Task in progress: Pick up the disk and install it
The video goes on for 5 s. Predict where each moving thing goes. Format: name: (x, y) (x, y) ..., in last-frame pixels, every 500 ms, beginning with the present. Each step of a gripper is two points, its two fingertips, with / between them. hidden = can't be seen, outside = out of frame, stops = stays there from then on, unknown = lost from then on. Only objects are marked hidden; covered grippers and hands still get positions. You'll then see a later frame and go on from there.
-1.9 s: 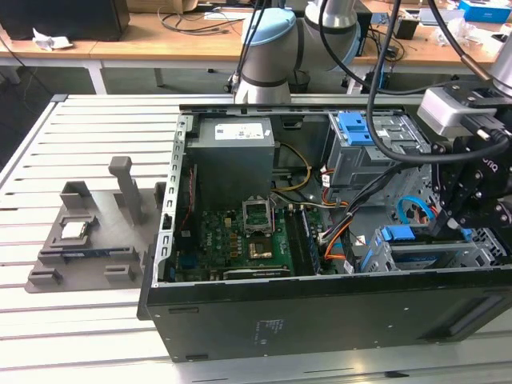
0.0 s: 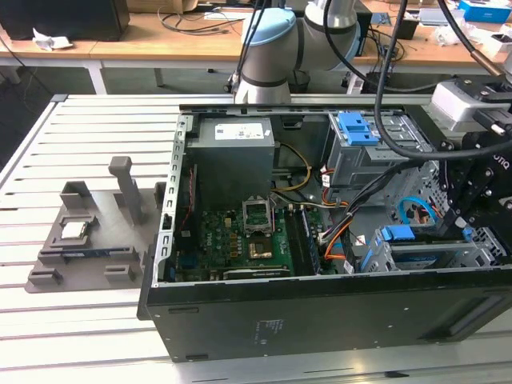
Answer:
gripper: (452, 229)/(452, 230) (450, 230)/(450, 230) (447, 227)/(447, 227) (444, 227)/(445, 227) (446, 220)/(446, 220) (453, 211)/(453, 211) (454, 208)/(454, 209) (452, 207)/(455, 211) (447, 201)/(460, 216) (443, 195)/(458, 215) (443, 198)/(458, 218)

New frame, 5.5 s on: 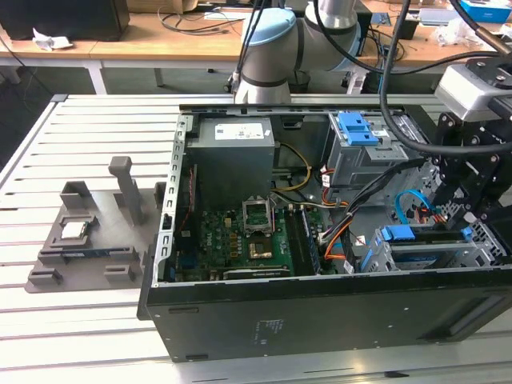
gripper: (443, 203)/(460, 224) (441, 206)/(458, 228) (440, 208)/(456, 229) (440, 208)/(456, 229) (445, 217)/(449, 221) (447, 219)/(447, 219) (448, 220)/(448, 220) (448, 228)/(448, 229) (447, 231)/(447, 232) stops

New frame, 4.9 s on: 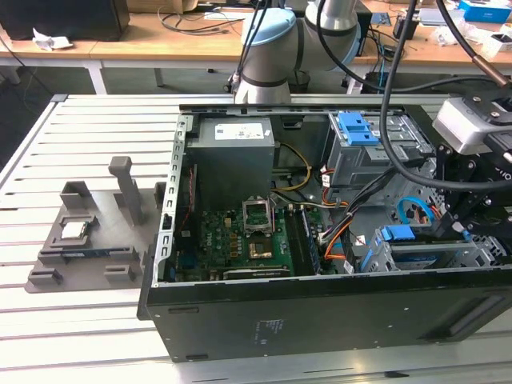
gripper: (448, 232)/(448, 232) (445, 230)/(446, 230) (443, 227)/(443, 227) (445, 229)/(445, 230) (446, 231)/(447, 232) (444, 229)/(445, 229) (442, 225)/(442, 226) (445, 220)/(446, 221) (457, 206)/(457, 207) (457, 206)/(458, 206) (453, 200)/(463, 212)

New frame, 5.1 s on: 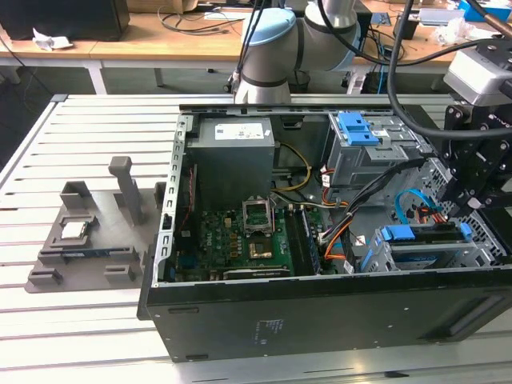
gripper: (452, 199)/(463, 213) (452, 200)/(464, 213) (449, 198)/(462, 211) (448, 197)/(460, 210) (447, 200)/(459, 214) (444, 202)/(456, 216) (441, 204)/(452, 218) (440, 206)/(451, 220) (438, 204)/(449, 218) stops

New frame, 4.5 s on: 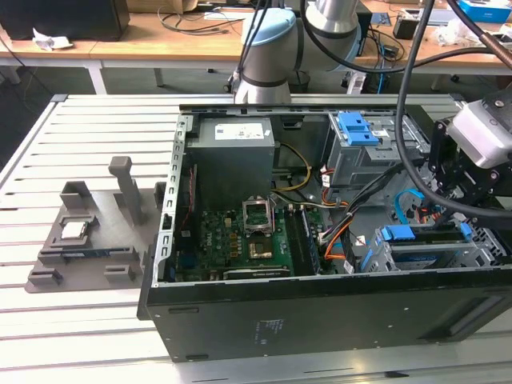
gripper: (437, 204)/(448, 218) (435, 202)/(446, 216) (432, 198)/(443, 212) (431, 198)/(442, 211) (433, 201)/(440, 209) (435, 203)/(438, 207) (436, 204)/(439, 208) (441, 215)/(444, 219) stops

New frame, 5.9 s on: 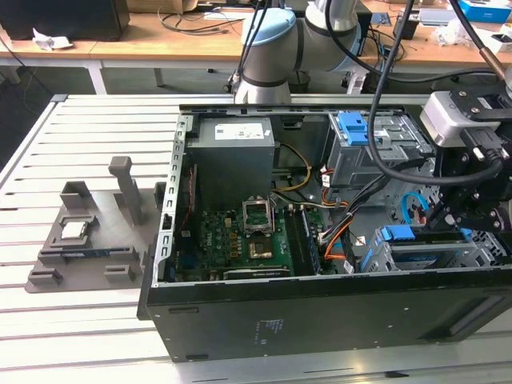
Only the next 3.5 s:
gripper: (441, 220)/(443, 224) (441, 220)/(443, 224) (441, 221)/(443, 225) (440, 222)/(442, 226) (439, 224)/(441, 228) (439, 224)/(441, 228) (438, 220)/(443, 229) (447, 206)/(451, 215)

